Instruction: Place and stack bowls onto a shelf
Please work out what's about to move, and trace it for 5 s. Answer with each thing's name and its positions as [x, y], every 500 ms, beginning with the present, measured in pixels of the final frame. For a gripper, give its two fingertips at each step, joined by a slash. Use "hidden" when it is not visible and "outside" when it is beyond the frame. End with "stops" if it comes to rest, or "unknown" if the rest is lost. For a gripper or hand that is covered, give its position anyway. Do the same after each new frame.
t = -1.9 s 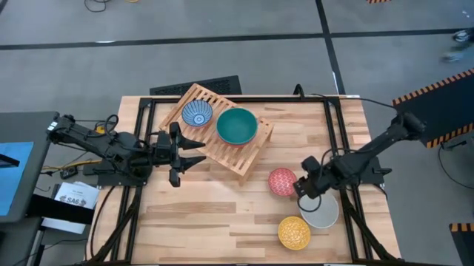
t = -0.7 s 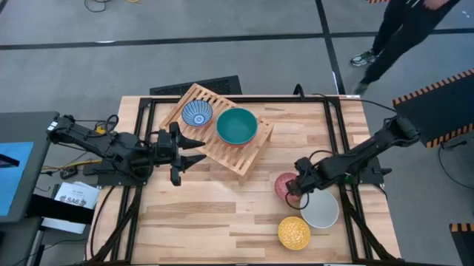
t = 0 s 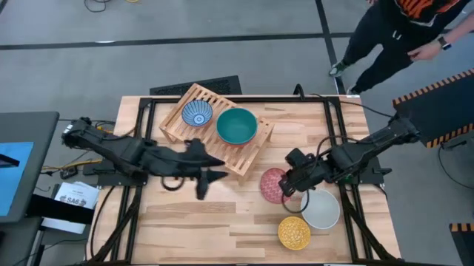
red patterned bowl: [276, 185] [260, 198] [248, 203] [245, 205] [242, 206] [236, 204] [222, 199] [208, 163] [194, 107] [196, 109] [197, 112]
robot's left gripper: [226, 164]/[229, 173] [238, 191]/[243, 196] [232, 195]/[239, 200] [225, 194]/[232, 200] [228, 195]/[234, 202] [227, 194]/[229, 196] [221, 195]/[221, 195] [192, 125]/[192, 125] [184, 103]/[184, 103] [188, 106]/[188, 106] [187, 107]/[188, 107]
robot's right gripper: [282, 178]/[283, 177] [264, 188]/[265, 188] [255, 192]/[255, 191] [254, 193]/[254, 192] [251, 194]/[252, 193] [247, 194]/[248, 192] [250, 195]/[256, 185] [266, 177]/[273, 169] [261, 184]/[268, 175] [256, 185]/[263, 177] [255, 185]/[263, 177]

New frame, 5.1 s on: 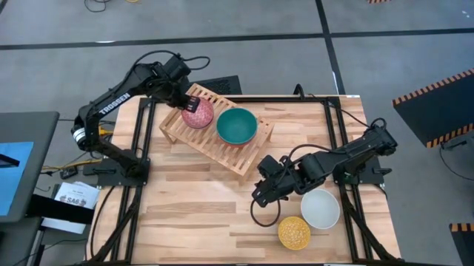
large white bowl: [320, 208] [320, 208] [320, 208] [320, 208] [320, 208] [320, 208] [320, 208] [320, 208] [320, 208] [320, 209] [294, 185]
robot's left gripper: [187, 106]/[188, 107] [189, 102]/[193, 104] [181, 92]/[185, 93] [190, 100]/[190, 100] [190, 99]/[190, 99] [188, 101]/[188, 101] [181, 86]/[181, 86] [191, 104]/[191, 104] [206, 114]/[206, 114] [206, 116]/[206, 116] [196, 109]/[196, 109]
robot's right gripper: [255, 185]/[263, 177] [255, 185]/[262, 177] [252, 182]/[259, 174] [252, 181]/[259, 174] [252, 181]/[259, 174] [252, 181]/[259, 174] [269, 180]/[276, 171] [310, 193]/[318, 188] [320, 196]/[323, 188] [322, 196]/[325, 190] [318, 193]/[318, 193]

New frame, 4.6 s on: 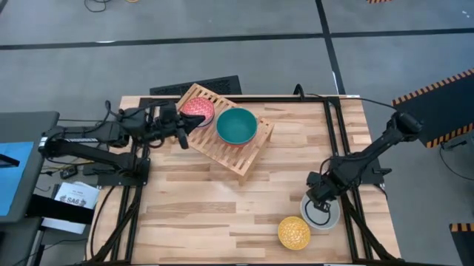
large white bowl: [320, 209] [287, 180] [257, 150] [238, 124] stops
yellow patterned bowl: [294, 233] [293, 234] [292, 235] [292, 235] [292, 235] [292, 235] [292, 235] [292, 235] [292, 235] [290, 239] [272, 229]
robot's left gripper: [205, 116]/[205, 116] [196, 109]/[196, 109] [198, 113]/[198, 113] [198, 113]/[198, 113] [198, 113]/[198, 113] [198, 113]/[198, 113] [198, 114]/[198, 114] [198, 114]/[198, 114] [198, 114]/[198, 114] [198, 114]/[198, 114] [199, 121]/[199, 121]
robot's right gripper: [324, 195]/[325, 194] [311, 185]/[311, 185] [262, 131]/[262, 131] [249, 116]/[250, 116] [252, 113]/[253, 113] [250, 114]/[255, 110] [271, 121]/[277, 113] [305, 186]/[309, 182] [299, 224]/[304, 219] [297, 233]/[301, 228] [281, 228]/[281, 227]

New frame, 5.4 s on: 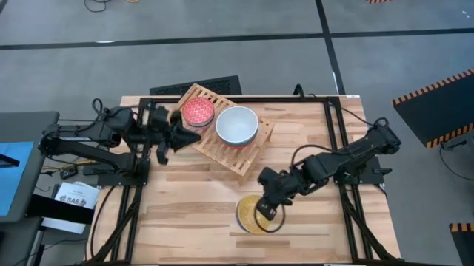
yellow patterned bowl: [253, 215] [246, 214] [238, 216] [234, 217] [220, 223] [202, 168] [198, 130] [198, 109] stops
robot's left gripper: [201, 135]/[201, 137] [220, 181]/[220, 189] [223, 202]/[227, 208] [223, 210]/[227, 214] [220, 213]/[220, 213] [198, 169]/[198, 169] [180, 95]/[180, 95] [188, 101]/[188, 101] [186, 101]/[186, 101] [187, 98]/[189, 99] [188, 98]/[189, 99]
robot's right gripper: [263, 204]/[263, 204] [255, 203]/[256, 203] [248, 206]/[249, 205] [246, 203]/[246, 203] [245, 207]/[249, 199] [266, 183]/[271, 175] [260, 182]/[265, 174] [254, 191]/[260, 184] stops

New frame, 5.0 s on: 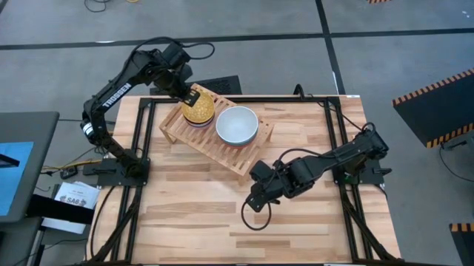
robot's left gripper: [188, 98]/[190, 98] [187, 96]/[192, 100] [185, 79]/[191, 84] [191, 89]/[191, 89] [192, 89]/[192, 89] [194, 92]/[194, 92] [195, 90]/[195, 90] [189, 97]/[189, 97] [190, 102]/[190, 102] [190, 103]/[190, 103] [190, 90]/[190, 90]

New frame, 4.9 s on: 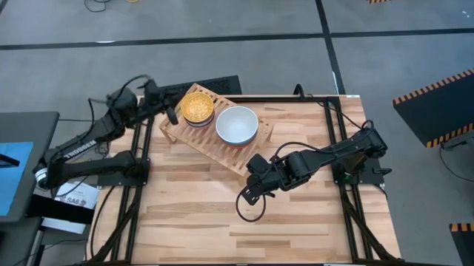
robot's left gripper: [185, 91]/[185, 91] [206, 83]/[206, 83] [207, 90]/[207, 90] [206, 85]/[206, 85] [206, 114]/[206, 114] [202, 142]/[202, 142] [176, 142]/[176, 142] [173, 145]/[173, 145] [181, 151]/[181, 151] [186, 152]/[186, 152] [187, 153]/[187, 153]
robot's right gripper: [247, 184]/[253, 178] [247, 183]/[253, 176] [247, 183]/[253, 176] [251, 182]/[257, 175] [295, 170]/[300, 164] [296, 161]/[296, 161] [294, 154]/[294, 154] [292, 156]/[292, 156] [295, 162]/[295, 162] [304, 172]/[304, 172] [306, 167]/[306, 167]

